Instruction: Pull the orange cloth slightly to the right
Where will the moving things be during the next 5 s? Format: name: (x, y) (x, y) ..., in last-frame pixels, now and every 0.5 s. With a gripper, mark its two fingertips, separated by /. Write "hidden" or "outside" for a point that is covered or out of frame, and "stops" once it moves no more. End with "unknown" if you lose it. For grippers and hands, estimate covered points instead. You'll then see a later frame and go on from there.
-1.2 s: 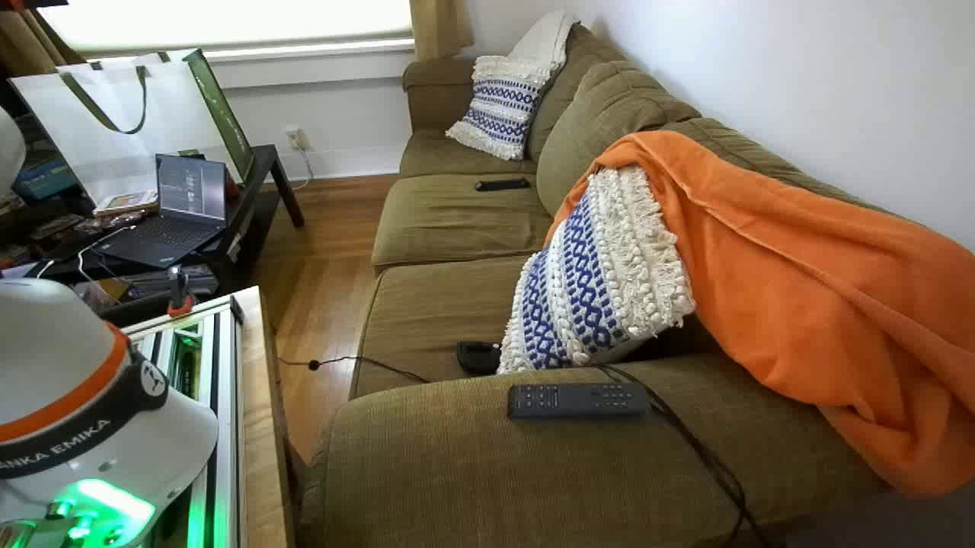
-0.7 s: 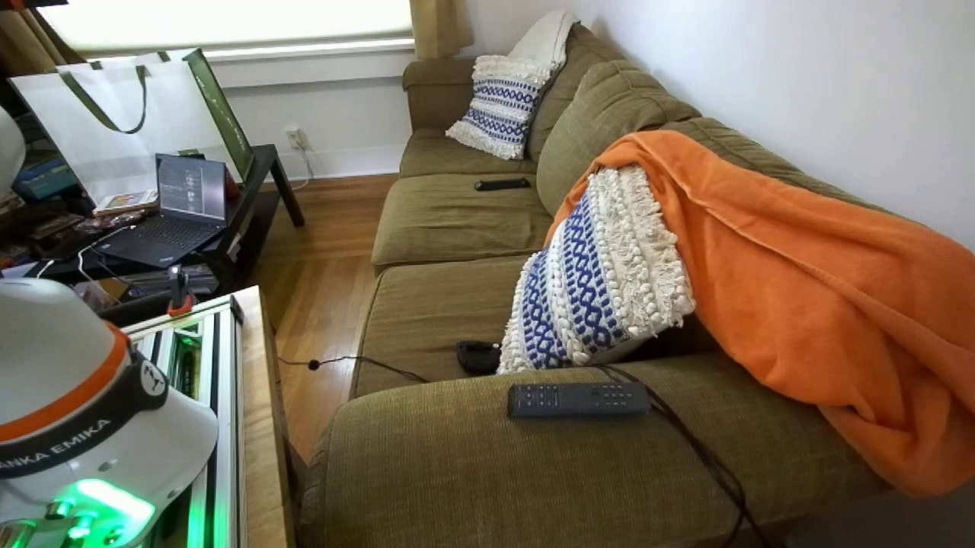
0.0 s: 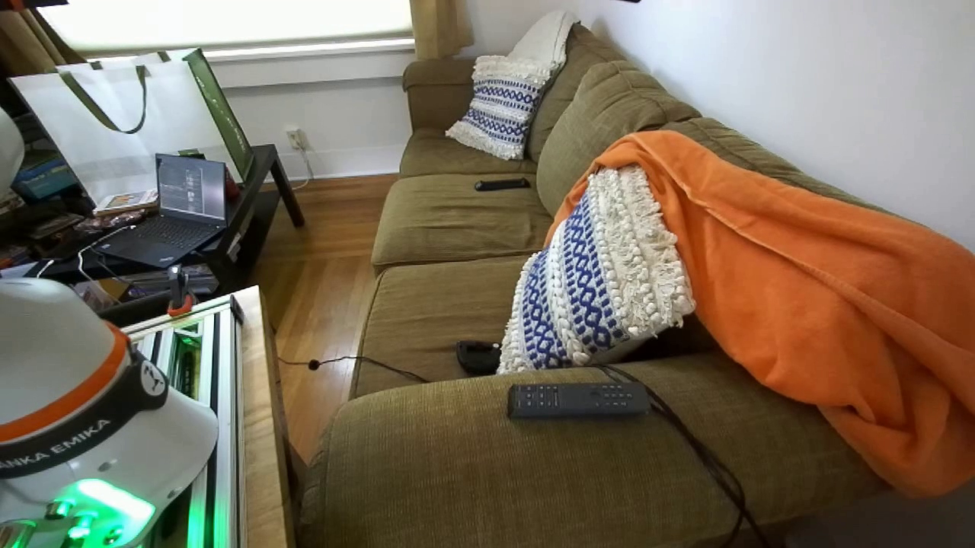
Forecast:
gripper: (622, 0)/outside (660, 52)/(641, 8) (748, 135)/(745, 82) (769, 207)/(789, 156) (791, 241)/(816, 192) (795, 242)/(820, 192) (776, 283)/(807, 240) (793, 277)/(808, 259) (801, 284)/(824, 260) (816, 275)/(821, 270) (869, 185)/(871, 183)

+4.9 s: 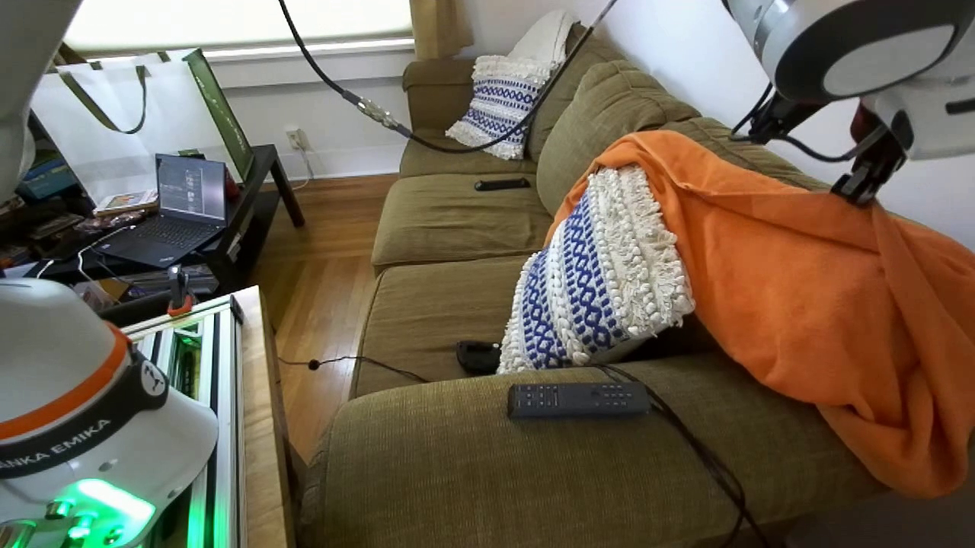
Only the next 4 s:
orange cloth: (823, 283) (828, 233) (832, 250) (836, 271) (836, 280) stops
gripper: (856, 208)/(857, 206) (973, 46)/(973, 44) outside outside outside (962, 210)/outside (905, 220)/(922, 169) (863, 242)/(871, 197) (810, 209)/(796, 157)

